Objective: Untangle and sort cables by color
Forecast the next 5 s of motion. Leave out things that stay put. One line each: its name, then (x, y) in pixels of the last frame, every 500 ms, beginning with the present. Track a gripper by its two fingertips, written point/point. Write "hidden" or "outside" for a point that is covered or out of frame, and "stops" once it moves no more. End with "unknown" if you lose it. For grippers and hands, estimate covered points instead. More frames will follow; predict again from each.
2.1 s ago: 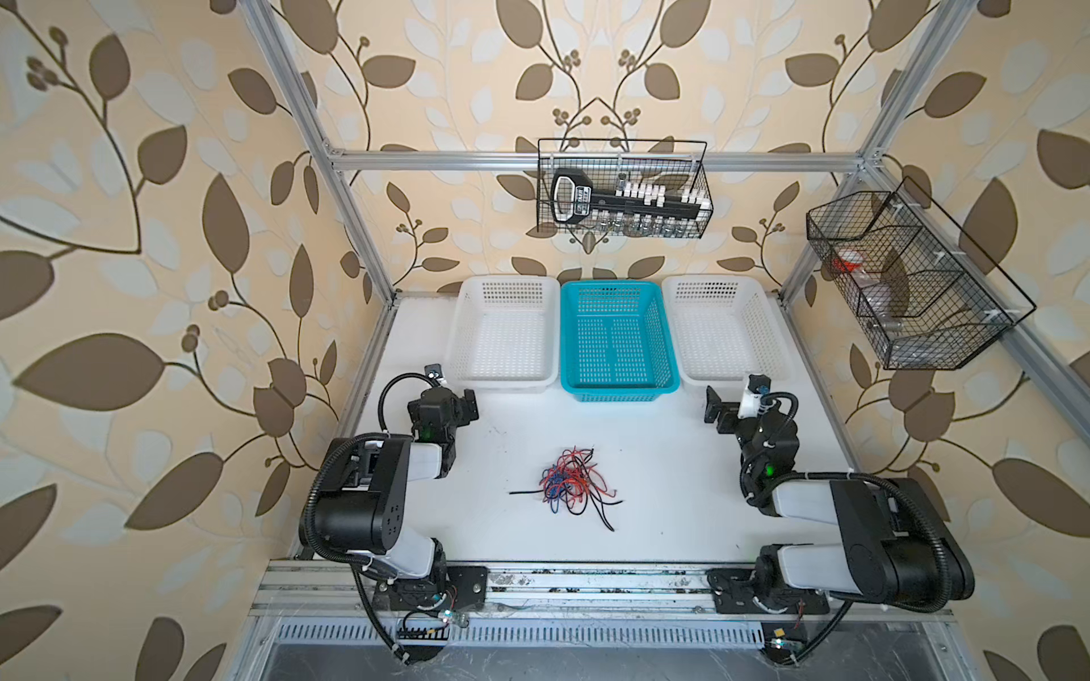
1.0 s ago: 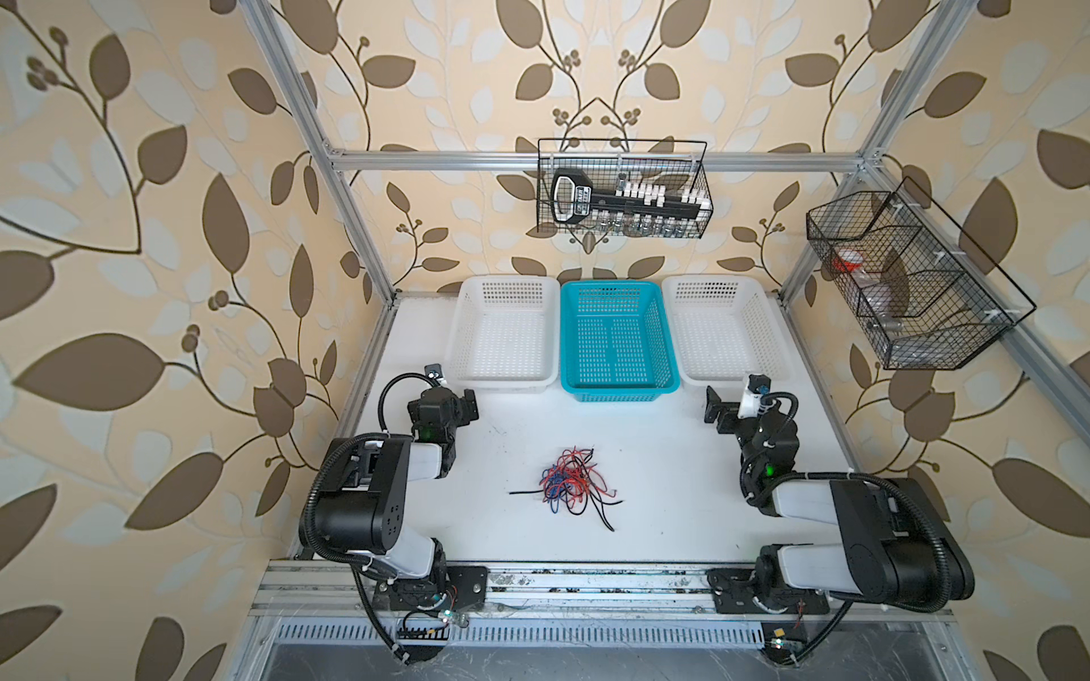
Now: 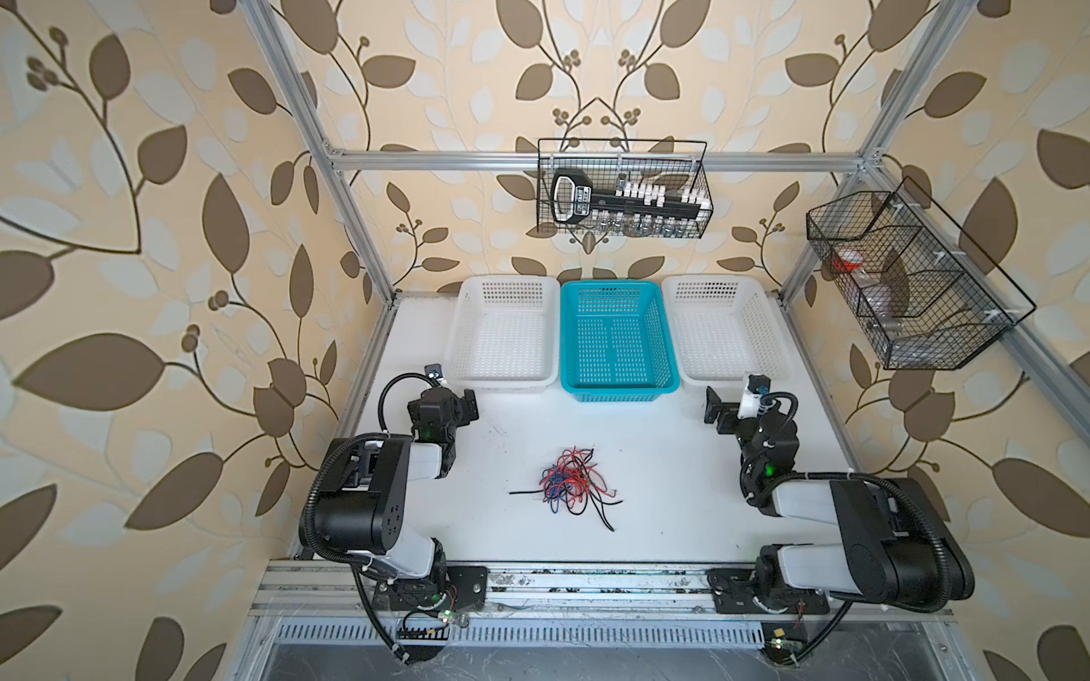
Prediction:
black cable: (589, 489) (589, 489) (589, 489) (589, 489) (589, 489) (592, 481) (602, 451) (604, 429) stops
black cable: (559, 484) (559, 484) (559, 484) (559, 484) (559, 484) (559, 484) (584, 467) (590, 468) (565, 489) (569, 483) (572, 477)
blue cable: (555, 485) (555, 485) (555, 485) (555, 485) (555, 485) (555, 485) (579, 464) (583, 458) (557, 477) (562, 471) (566, 465)
red cable: (582, 480) (582, 480) (582, 480) (582, 480) (582, 480) (582, 479) (596, 459) (600, 449) (587, 461) (591, 458) (594, 455)
red cable with alligator clip: (572, 480) (572, 480) (572, 480) (572, 480) (572, 480) (571, 480) (588, 461) (593, 452) (577, 464) (581, 459) (585, 454)
red cable: (574, 466) (574, 466) (574, 466) (574, 466) (574, 466) (573, 466) (590, 451) (597, 439) (585, 441) (589, 435) (594, 429)
robot's left gripper: (426, 400)/(466, 393) (424, 386)/(465, 375) (418, 398)/(457, 378) (465, 418)/(502, 400) (485, 440)/(522, 426) (491, 438)/(528, 426) (501, 428)/(538, 422) (516, 426)/(552, 426) (532, 429)/(569, 437) (533, 430)/(572, 438) (550, 432)/(586, 446)
robot's right gripper: (709, 389)/(751, 389) (720, 380)/(767, 385) (678, 384)/(722, 379) (620, 452)/(647, 432) (597, 500)/(616, 478) (593, 489)/(594, 487) (604, 424)/(605, 423) (598, 408)/(598, 408) (612, 386)/(613, 386) stops

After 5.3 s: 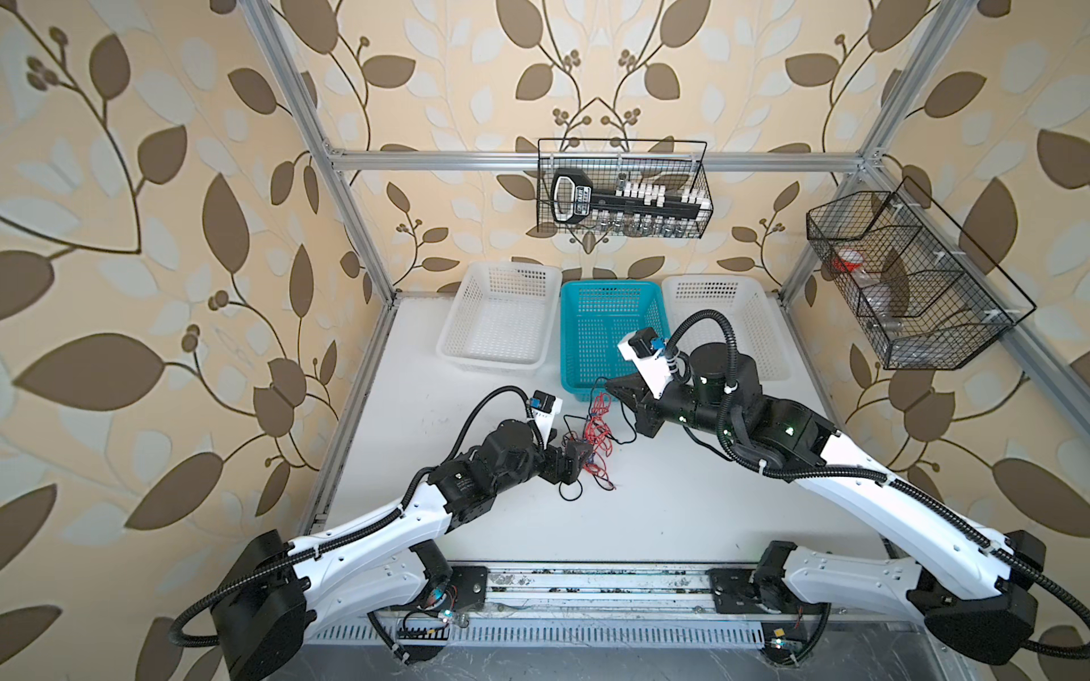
black cable: (599, 421) (598, 421) (604, 410) (637, 394) (639, 389) (635, 386) (629, 382) (634, 376) (636, 391) (633, 407) (629, 409)
red cable: (596, 426) (595, 426) (596, 420) (608, 432) (610, 441) (608, 443) (605, 442) (605, 447) (601, 440) stops
robot's left gripper: (557, 433)/(591, 448) (569, 431)/(599, 445) (580, 435)/(587, 438) (565, 437)/(566, 437) (550, 436)/(564, 439) (574, 423)/(611, 446) (593, 416)/(628, 446) (610, 403)/(630, 417) (615, 392)/(617, 393) (617, 380)/(618, 381) (626, 389)/(627, 390)
robot's right gripper: (606, 386)/(606, 386) (599, 387)/(600, 387) (606, 380)/(606, 380) (659, 355)/(660, 355) (688, 351)/(689, 350) (651, 360)/(651, 360) (643, 355)/(643, 354) (657, 356)/(657, 355) (659, 375)/(659, 375) (645, 404)/(646, 404) (629, 413)/(634, 407)

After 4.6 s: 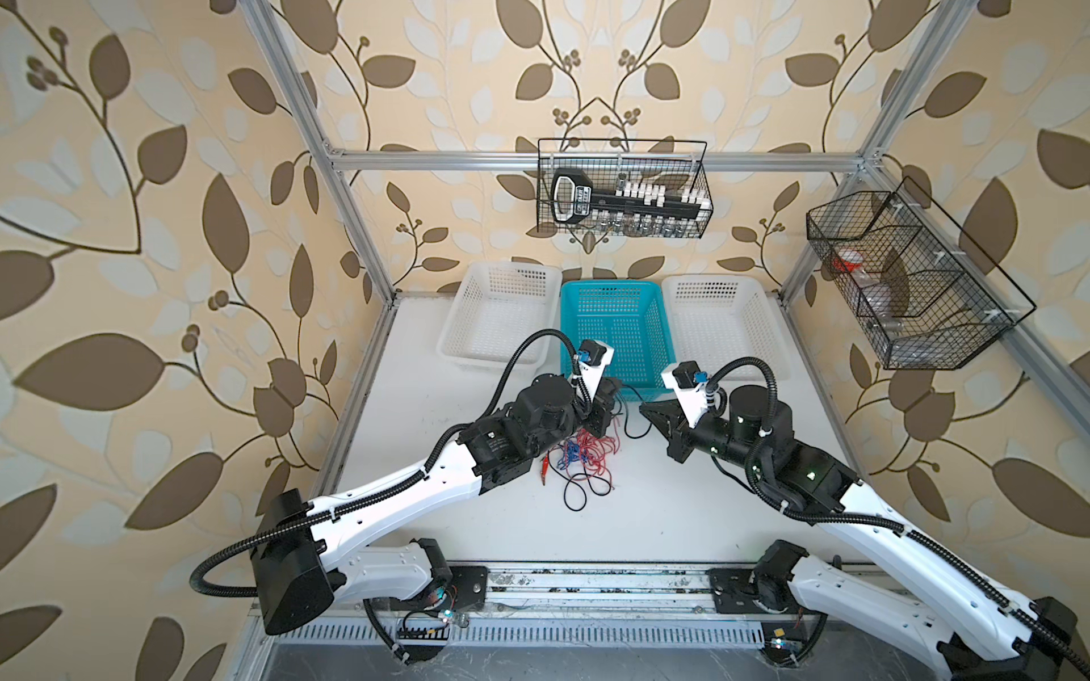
black cable: (632, 410) (628, 409) (631, 407) (636, 404) (637, 407) (639, 408) (642, 358) (643, 350) (631, 377) (634, 387) (628, 392)
robot's left gripper: (618, 382)/(619, 383) (628, 390)/(630, 391) (628, 389)/(630, 389) (627, 385)/(628, 386) (628, 387)/(630, 388) (620, 381)/(627, 384) (568, 365)/(616, 382) (540, 379)/(589, 393) (534, 393)/(581, 407) stops
robot's right gripper: (640, 409)/(641, 408) (627, 411)/(635, 402) (617, 406)/(627, 396) (635, 392)/(649, 381) (621, 406)/(634, 393) (626, 395)/(626, 395) (649, 340)/(649, 340) (641, 326)/(641, 326) (625, 349)/(639, 346) (644, 344)/(673, 340) (654, 363)/(684, 359)

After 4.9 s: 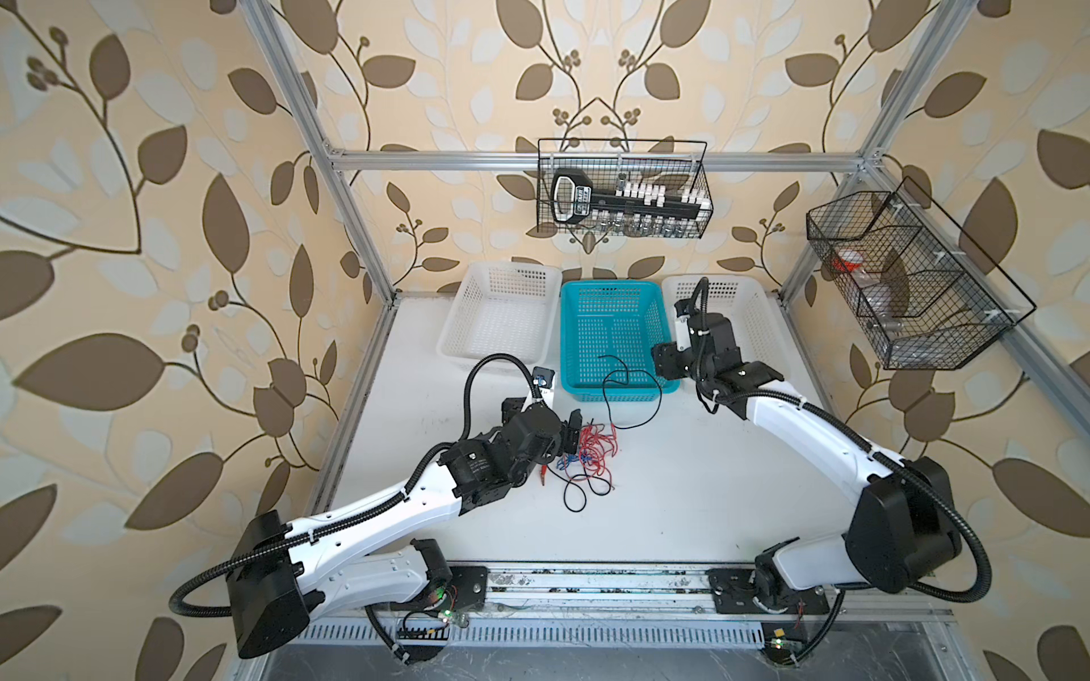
black cable: (628, 392) (628, 392) (630, 393) (632, 383) (623, 356) stops
black cable: (581, 485) (581, 485) (581, 485) (581, 485) (581, 485) (581, 485) (581, 485) (581, 485) (582, 485) (582, 486) (588, 510)
red cable: (598, 453) (598, 453) (598, 453) (598, 453) (598, 453) (598, 453) (598, 453) (598, 453) (598, 453) (599, 452) (612, 435)
robot's left gripper: (532, 401)/(578, 413) (533, 403)/(579, 415) (532, 403)/(579, 414) (531, 405)/(577, 416) (530, 406)/(576, 417) (527, 408)/(573, 418) (520, 422)/(565, 430) (517, 430)/(562, 434) (506, 442)/(550, 439) (514, 446)/(557, 445) (514, 444)/(558, 443)
robot's right gripper: (652, 350)/(682, 345) (660, 405)/(686, 402) (653, 409)/(658, 409) (658, 392)/(658, 392) (644, 346)/(646, 346) (643, 356)/(661, 353) (623, 418)/(641, 409) (601, 464)/(625, 447) (600, 458)/(614, 449) (613, 444)/(613, 443) (620, 435)/(620, 435)

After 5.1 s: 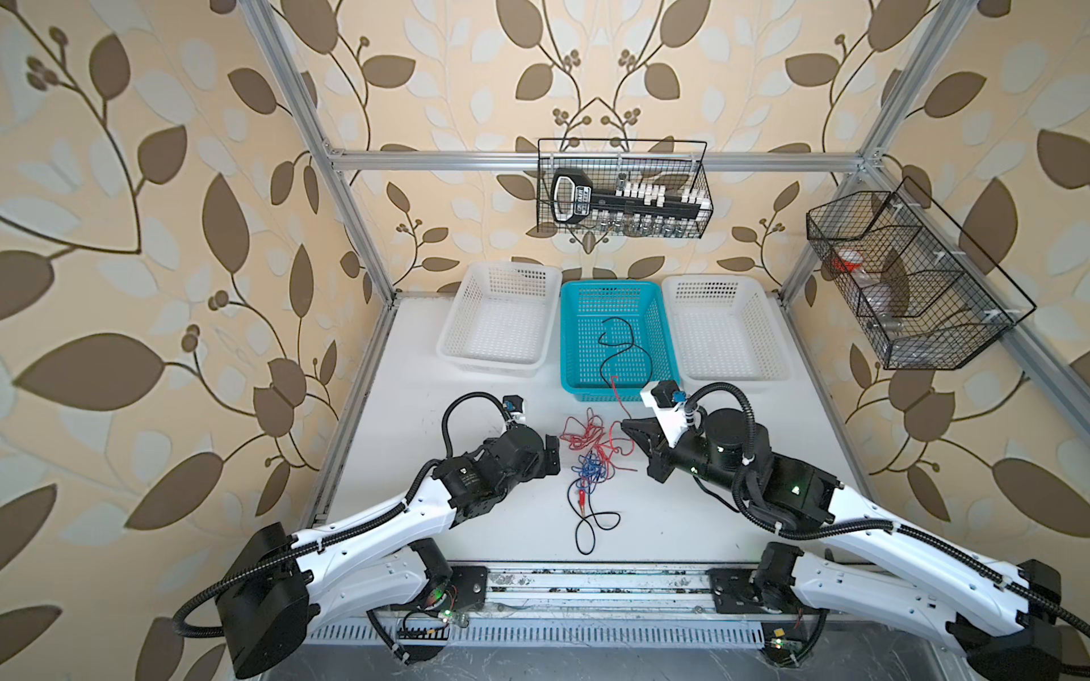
black cable: (589, 516) (606, 502) (611, 472) stops
blue cable: (591, 470) (596, 460) (596, 434) (596, 448) (592, 453) (589, 449) (583, 445) (582, 442) (591, 440) stops
red cable: (615, 431) (620, 419) (623, 393) (617, 399) (615, 400) (611, 398) (612, 394) (627, 397) (656, 411) (671, 417) (677, 418)
red cable with alligator clip: (594, 455) (605, 443) (600, 422) (597, 420) (595, 421) (594, 418) (593, 414) (592, 410) (589, 410) (583, 404) (576, 390)
robot's left gripper: (514, 444)/(557, 443) (514, 436)/(558, 437) (535, 427)/(577, 436) (553, 422)/(593, 438) (563, 411)/(600, 428) (570, 406)/(599, 419) (581, 403)/(587, 406) (565, 409)/(566, 409) (537, 411)/(538, 411) (523, 411)/(525, 411) (515, 384)/(516, 384)
robot's right gripper: (622, 427)/(622, 427) (624, 411)/(624, 410) (628, 383)/(629, 383) (623, 392)/(623, 392) (619, 395)/(619, 395) (614, 395)/(614, 394) (612, 393)/(613, 393) (647, 385)/(648, 385) (692, 395)/(692, 395) (695, 394)/(696, 394) (709, 400)/(710, 400)

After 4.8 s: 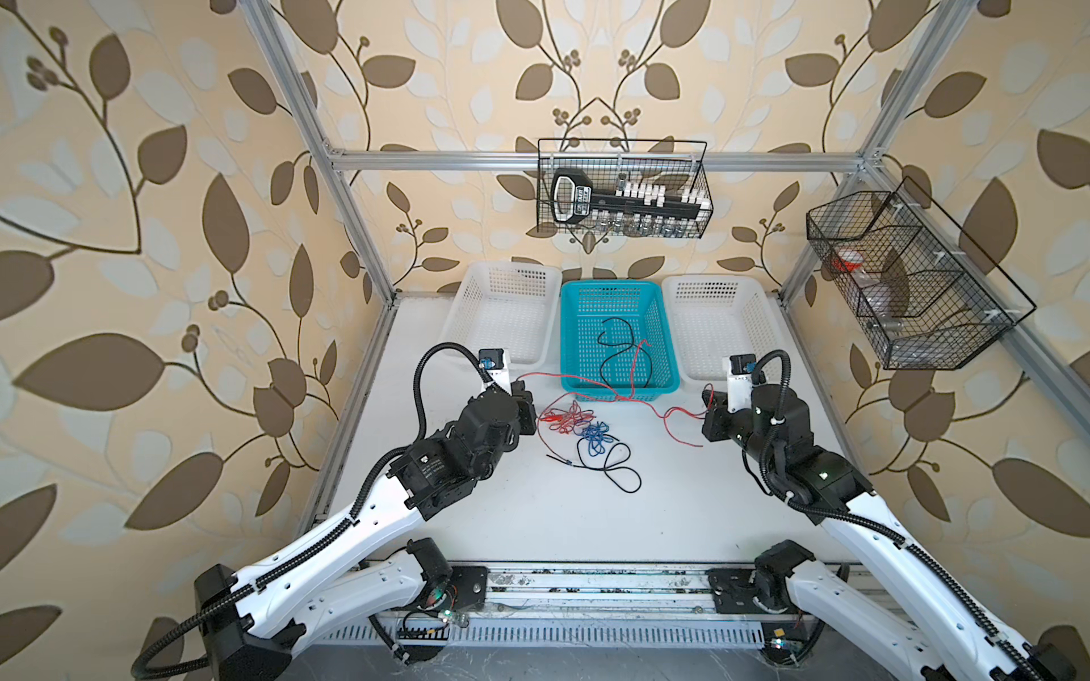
red cable: (676, 417) (680, 419) (671, 416) (656, 422) (669, 411) (678, 405) (683, 408) (691, 417) (697, 426) stops
red cable with alligator clip: (576, 390) (576, 390) (582, 376) (598, 373) (593, 361) (569, 354) (516, 364) (515, 375) (554, 392) (547, 410) (564, 400)
robot's left gripper: (520, 384)/(522, 384) (516, 385)/(517, 385) (532, 354)/(534, 354) (574, 344)/(575, 344) (570, 322)/(571, 322) (512, 313)/(514, 313) (465, 313)/(466, 313) (500, 336)/(502, 336) (535, 348)/(536, 349) (544, 354)/(545, 354) (547, 360)/(549, 360)
robot's right gripper: (704, 394)/(704, 394) (707, 397)/(707, 397) (695, 397)/(696, 397) (667, 408)/(668, 408) (690, 399)/(691, 399) (703, 405)/(703, 405) (710, 412)/(710, 412) (722, 371)/(722, 371) (733, 346)/(734, 346) (707, 402)/(740, 408) (700, 425)/(730, 433)

